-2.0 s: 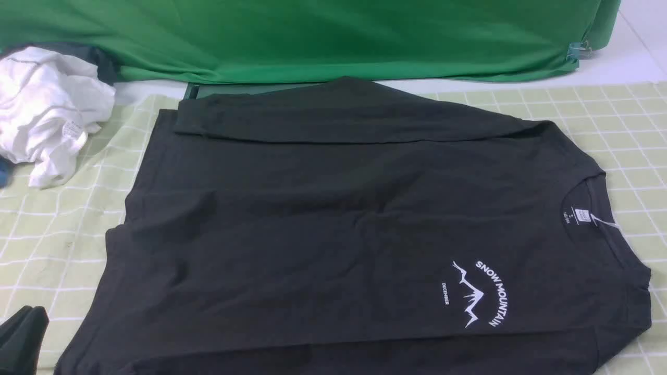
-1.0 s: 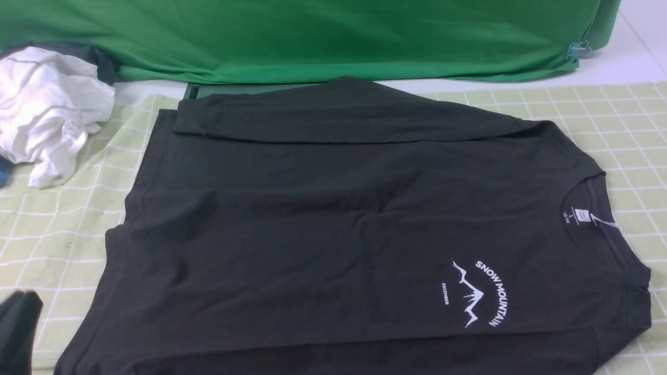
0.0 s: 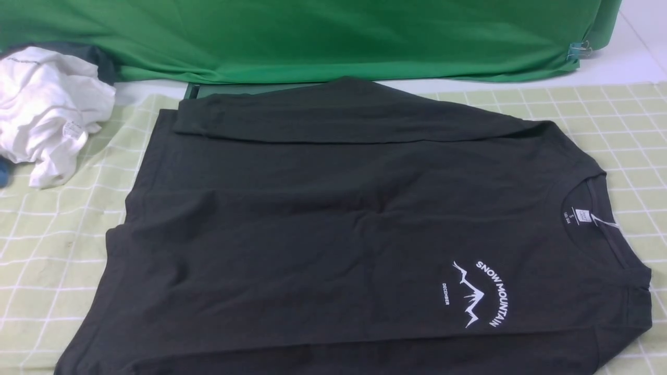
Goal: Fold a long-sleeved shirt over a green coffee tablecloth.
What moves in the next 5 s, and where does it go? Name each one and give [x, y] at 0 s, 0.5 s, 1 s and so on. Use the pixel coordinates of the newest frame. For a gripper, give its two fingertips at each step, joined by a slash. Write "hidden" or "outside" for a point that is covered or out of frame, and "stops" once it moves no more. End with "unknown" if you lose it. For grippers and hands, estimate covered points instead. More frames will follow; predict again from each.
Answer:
dark long-sleeved shirt: [349, 244] [349, 244] [349, 244] [349, 244] [348, 244] [347, 243] [339, 237] [333, 232] stops
robot's left gripper: outside [74, 333]/[76, 333] [105, 366]/[113, 367] outside outside [97, 317]/[101, 318] [122, 172]/[126, 173] [148, 158]/[151, 158] [136, 152]/[160, 159] [123, 156]/[147, 160] [156, 306]/[156, 306]
robot's right gripper: outside outside outside outside [664, 222]/[665, 222] [663, 215]/[664, 214] [663, 212]/[665, 212] [663, 212]/[666, 211] [651, 233]/[655, 231] [579, 265]/[584, 261] [422, 353]/[443, 327]

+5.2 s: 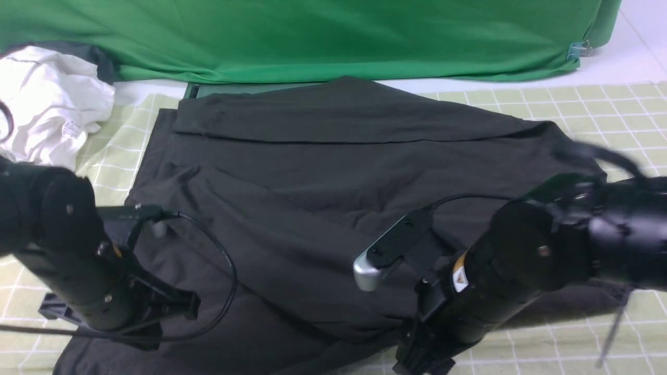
robot's left gripper: [154, 339]/[154, 339] [155, 341]/[156, 341] [151, 352]/[152, 352] [160, 260]/[161, 260] [158, 88]/[163, 88] [161, 117]/[196, 114] [180, 124]/[200, 122] [184, 126]/[186, 126] [161, 119]/[164, 119] [154, 225]/[158, 225] [114, 301]/[159, 301]
robot's right gripper: [404, 360]/[427, 334] [382, 334]/[397, 316] outside outside [549, 257]/[550, 255] [599, 242]/[599, 242] [600, 243]/[600, 243] [600, 243]/[600, 243] [587, 222]/[587, 221] [578, 206]/[579, 205] [577, 206]/[579, 204]

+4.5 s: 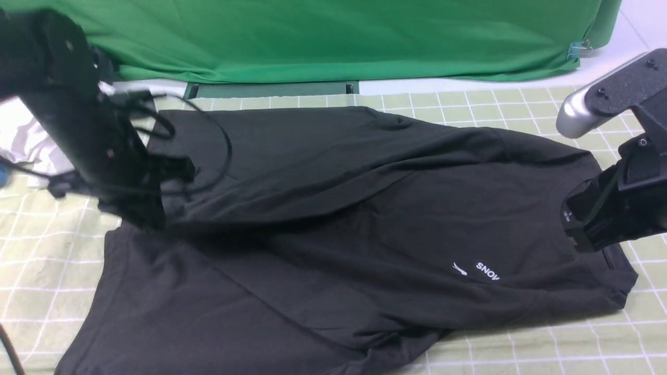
dark long-sleeved shirt: [332, 241] [332, 241] [332, 241] [332, 241] [331, 241] [327, 244] [326, 245] [325, 252] [337, 226] [344, 199] [342, 190]
robot's left gripper: [154, 225]/[158, 225] [114, 301]/[159, 301] outside outside outside outside outside outside [29, 272]/[32, 271] [99, 128]/[101, 127] [137, 121]/[139, 120]
robot's right gripper: [578, 206]/[579, 205] [577, 206]/[579, 204] [575, 203]/[578, 200] [573, 208]/[576, 205] [525, 307]/[529, 298] outside/[432, 360] [409, 356]/[420, 320] [435, 356]/[436, 353] [448, 254]/[449, 252] [429, 151]/[429, 150] [407, 133]/[408, 131]

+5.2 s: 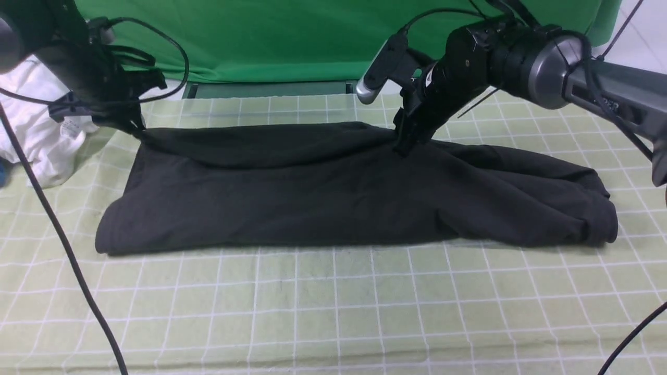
robot's left gripper: [135, 128]/[142, 126] [133, 97]/[149, 94] [269, 166]/[270, 166] [265, 147]/[265, 147] [241, 94]/[241, 95] [254, 182]/[254, 182] [253, 218]/[254, 218] [255, 214]/[256, 214] [255, 215]/[256, 215] [253, 217]/[254, 217] [236, 177]/[237, 177]
robot's right gripper: [401, 134]/[408, 122] [445, 83]/[447, 81] [471, 85]/[471, 85] [467, 89]/[467, 88] [508, 82]/[509, 81] [600, 163]/[617, 158] [558, 190]/[583, 183] [570, 170]/[570, 170] [601, 141]/[601, 141] [594, 135]/[612, 131] [607, 166]/[649, 160]

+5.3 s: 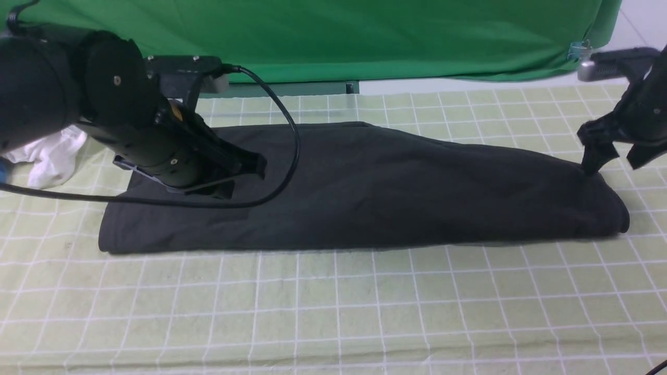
dark long-sleeved shirt: [345, 190] [346, 189] [349, 189] [354, 188] [378, 186] [403, 185] [356, 186] [328, 187] [306, 191] stops
robot's left gripper: [225, 189]/[226, 190] [226, 190]/[227, 190] [224, 193]/[225, 193] [225, 194]/[226, 194] [224, 194]/[225, 194] [144, 182]/[146, 182] [127, 184]/[129, 185] [83, 192]/[85, 192] [89, 187]/[90, 187] [102, 178]/[103, 178] [238, 161]/[239, 161]
robot's right gripper: [589, 169]/[630, 163] [600, 171]/[603, 171] [597, 169]/[637, 165] [581, 187]/[628, 186] [597, 193]/[600, 193] [663, 145]/[666, 145] [447, 109]/[449, 109] [279, 122]/[281, 122] [215, 161]/[222, 162] [222, 137]/[252, 133] [383, 77]/[383, 77]

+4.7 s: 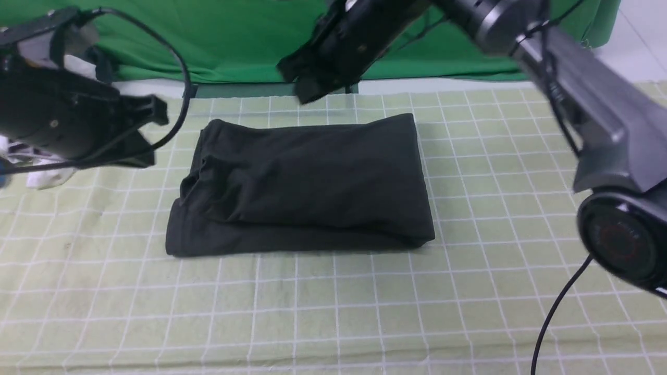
robot's left gripper: [155, 154]/[156, 154] [237, 156]/[238, 155] [200, 220]/[201, 220] [183, 229]/[184, 229] [88, 112]/[89, 112] outside outside outside outside outside [15, 311]/[17, 311]
robot's right gripper: [303, 90]/[307, 88] [411, 114]/[411, 114] [416, 201]/[416, 201] [425, 222]/[425, 222] [534, 39]/[535, 38] outside outside outside outside outside outside

